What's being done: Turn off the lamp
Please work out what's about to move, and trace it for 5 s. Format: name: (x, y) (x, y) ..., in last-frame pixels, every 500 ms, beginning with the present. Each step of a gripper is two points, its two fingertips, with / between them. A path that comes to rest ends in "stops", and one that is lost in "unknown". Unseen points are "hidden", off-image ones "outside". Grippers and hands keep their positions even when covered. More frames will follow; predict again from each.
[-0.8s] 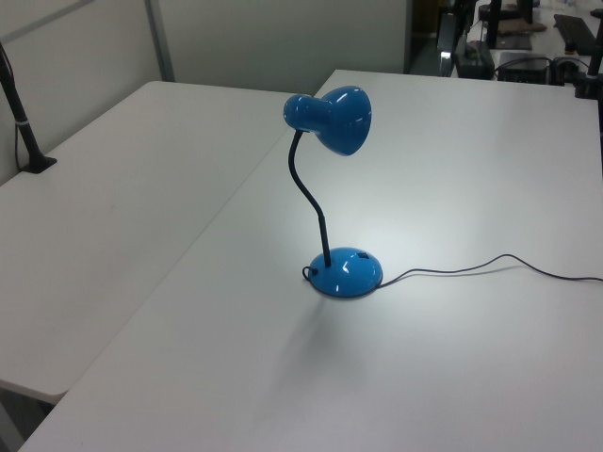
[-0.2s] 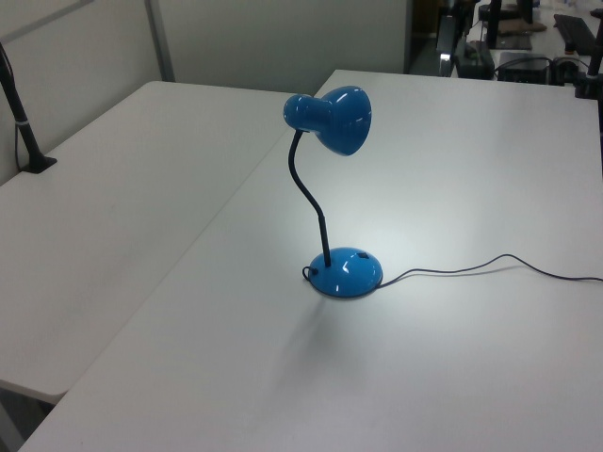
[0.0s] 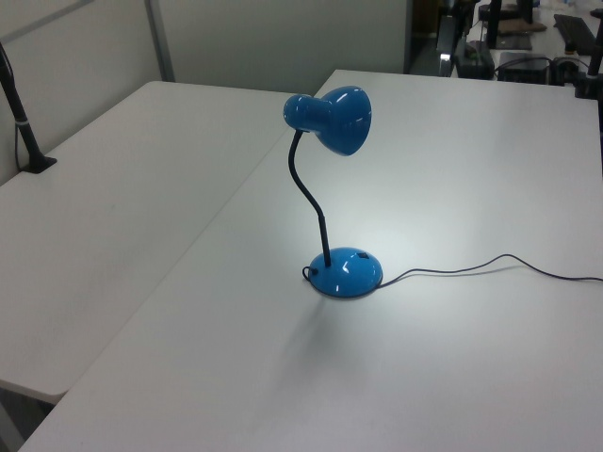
gripper: (458, 55)/(445, 72) (447, 79)/(451, 97) (439, 129)/(442, 139) (393, 187)/(393, 187) (383, 226)/(383, 226) (372, 242)/(372, 242) (369, 252)/(368, 252) (362, 252)/(361, 252) stops

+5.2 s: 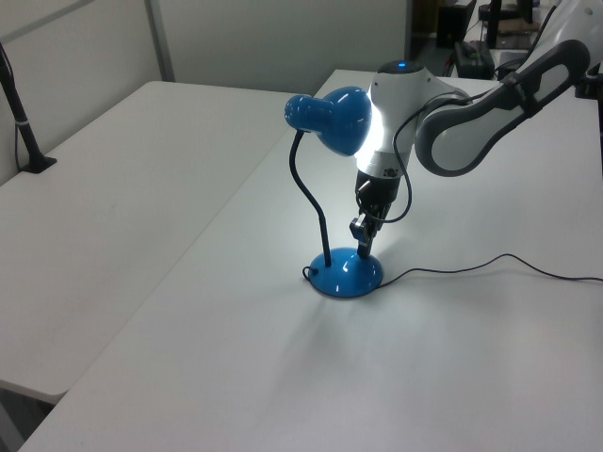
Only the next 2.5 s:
gripper: (363, 253)/(362, 253) (368, 253)/(368, 253) (393, 260)/(393, 260) (445, 174)/(440, 185) (467, 71)/(456, 90) (467, 47)/(454, 64)

